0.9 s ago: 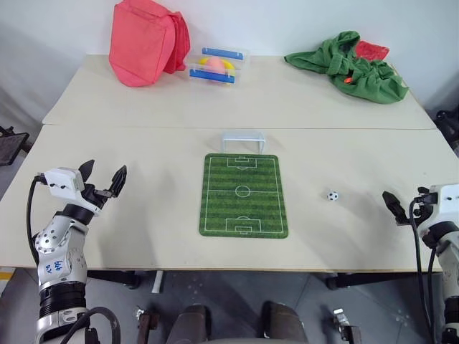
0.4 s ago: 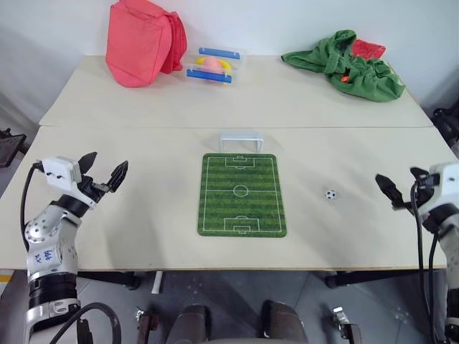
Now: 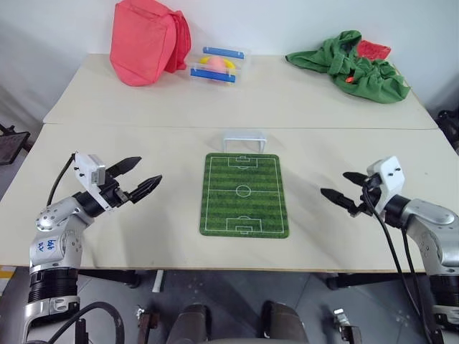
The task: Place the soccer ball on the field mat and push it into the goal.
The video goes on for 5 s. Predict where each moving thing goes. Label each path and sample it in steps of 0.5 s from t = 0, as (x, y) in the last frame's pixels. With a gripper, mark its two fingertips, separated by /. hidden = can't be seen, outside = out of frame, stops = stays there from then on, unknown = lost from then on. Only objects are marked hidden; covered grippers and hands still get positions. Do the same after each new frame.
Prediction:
small black-and-white soccer ball: hidden (331, 195) (304, 187) (263, 207) (235, 224) (236, 225) (237, 226) (237, 226) (236, 216) (232, 168) (230, 136)
left gripper: (141, 157)/(162, 175) (151, 164)/(170, 183) (156, 181)/(172, 202) (164, 198)/(175, 226) (168, 210)/(177, 242) (167, 204)/(178, 235) (168, 203)/(178, 234) (171, 205)/(180, 238) (168, 201)/(178, 232) (145, 172)/(162, 198) (123, 153)/(146, 174)
right gripper: (321, 189)/(343, 174) (320, 199)/(335, 186) (295, 190)/(301, 180) (257, 213)/(257, 203) (231, 233)/(228, 220) (232, 236)/(228, 216) (233, 238)/(228, 216) (233, 242)/(231, 232) (232, 232)/(231, 229) (247, 173)/(247, 169) (284, 158)/(286, 151)

